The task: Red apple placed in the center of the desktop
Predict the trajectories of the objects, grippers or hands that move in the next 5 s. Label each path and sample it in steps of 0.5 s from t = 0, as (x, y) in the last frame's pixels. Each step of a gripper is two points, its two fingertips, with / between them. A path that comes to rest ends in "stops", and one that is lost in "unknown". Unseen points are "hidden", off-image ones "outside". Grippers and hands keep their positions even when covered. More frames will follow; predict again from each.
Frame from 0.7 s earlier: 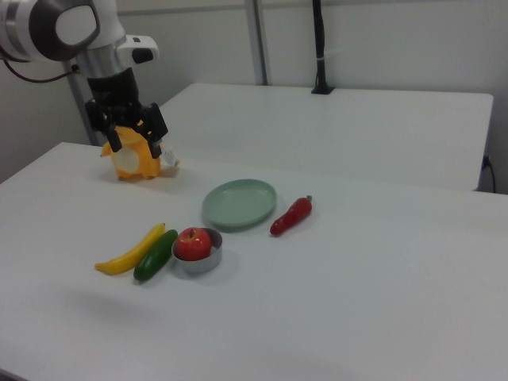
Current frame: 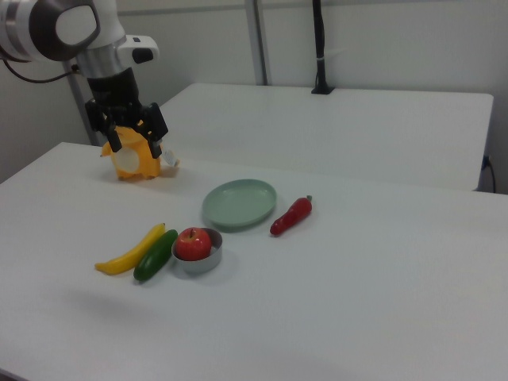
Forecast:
red apple: (193, 245) (193, 245) (193, 245) (193, 245) (193, 245) (192, 245) (191, 244) (190, 242) (203, 232) (225, 216) (251, 221)
gripper: (157, 156)/(120, 150) (165, 167)/(123, 168) (178, 180)/(138, 181) (202, 204)/(164, 204) (211, 223)/(175, 222) (209, 237)/(174, 236) (206, 243)/(173, 242) (205, 243)/(176, 242) (205, 222)/(176, 222) (215, 196)/(185, 195) (277, 215)/(241, 215)

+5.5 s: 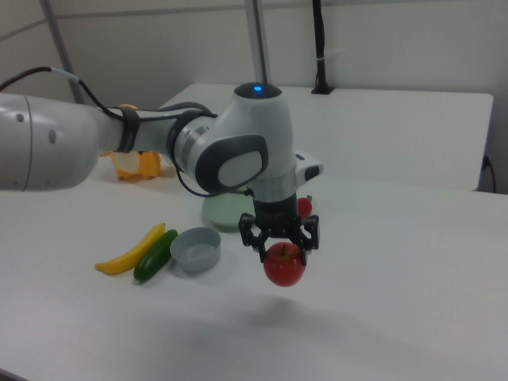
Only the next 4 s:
red apple: (284, 264) (287, 273) (291, 282) (294, 290) stops
gripper: (304, 262)/(267, 260) (313, 288)/(278, 285) (314, 288)/(276, 285) (316, 269)/(273, 266) (286, 189)/(246, 174) (191, 143)/(163, 122) (130, 150)/(104, 136) (153, 157)/(118, 148) (162, 151)/(126, 143)

